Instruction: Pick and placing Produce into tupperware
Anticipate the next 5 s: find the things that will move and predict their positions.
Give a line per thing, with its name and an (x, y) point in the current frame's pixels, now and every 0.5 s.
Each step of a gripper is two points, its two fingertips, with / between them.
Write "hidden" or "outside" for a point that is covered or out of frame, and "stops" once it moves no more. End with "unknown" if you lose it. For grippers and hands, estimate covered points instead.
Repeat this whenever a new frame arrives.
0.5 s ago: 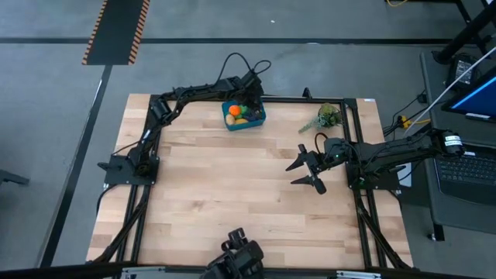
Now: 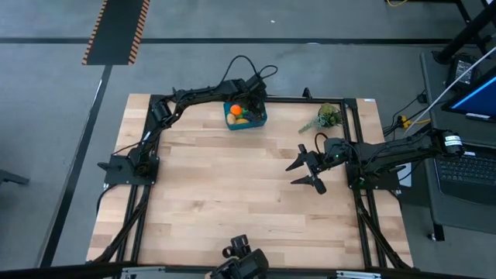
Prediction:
robot's left gripper: (256, 104)/(259, 113) (253, 105)/(256, 114) (248, 100)/(252, 112) (255, 99)/(258, 112) (248, 132)/(250, 147) (212, 139)/(213, 155) (194, 145)/(192, 162) (197, 151)/(195, 167) (198, 148)/(198, 163) (196, 139)/(199, 154) (199, 142)/(203, 156)
robot's right gripper: (291, 183)/(286, 171) (291, 183)/(286, 171) (291, 183)/(286, 171) (291, 183)/(286, 171) (291, 184)/(286, 172) (311, 180)/(305, 166) (332, 182)/(325, 169) (324, 184)/(317, 171) (317, 179)/(312, 166) (312, 170)/(310, 156) (308, 166)/(308, 153)

